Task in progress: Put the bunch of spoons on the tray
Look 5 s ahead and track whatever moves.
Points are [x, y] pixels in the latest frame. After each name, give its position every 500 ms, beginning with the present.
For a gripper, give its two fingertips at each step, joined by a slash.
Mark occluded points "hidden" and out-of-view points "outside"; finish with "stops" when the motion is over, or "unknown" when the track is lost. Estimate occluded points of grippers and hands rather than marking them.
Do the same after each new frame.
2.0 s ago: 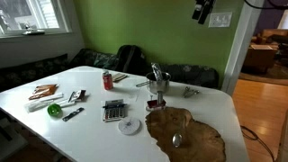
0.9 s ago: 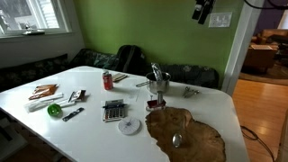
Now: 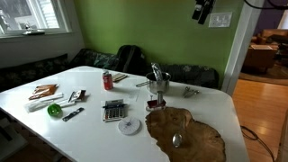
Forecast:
gripper: [200, 24]/[195, 20] [200, 24]/[195, 20] [200, 24]/[195, 20] [200, 24]/[195, 20] [200, 24]/[195, 20] [200, 24]/[195, 20] [214, 40]/[205, 41] [226, 75]/[220, 81] [223, 79]/[217, 84] [199, 76]/[193, 81] [187, 89]/[181, 92]

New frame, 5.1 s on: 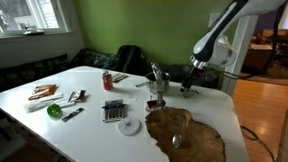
bunch of metal measuring spoons: [190, 92] [190, 92] [190, 92] [191, 92] [181, 91] [174, 88] [178, 92] [185, 102] [192, 113] [193, 120] [192, 125]
gripper: [187, 89]/[182, 92] [190, 91]/[185, 95] [188, 91]/[185, 93] [186, 94]/[185, 94] [179, 88]/[179, 88] [167, 77]/[167, 77] [166, 70]/[166, 70] [172, 81]/[172, 81] [191, 101]/[192, 101] [198, 108]/[198, 108] [195, 111]/[195, 111]

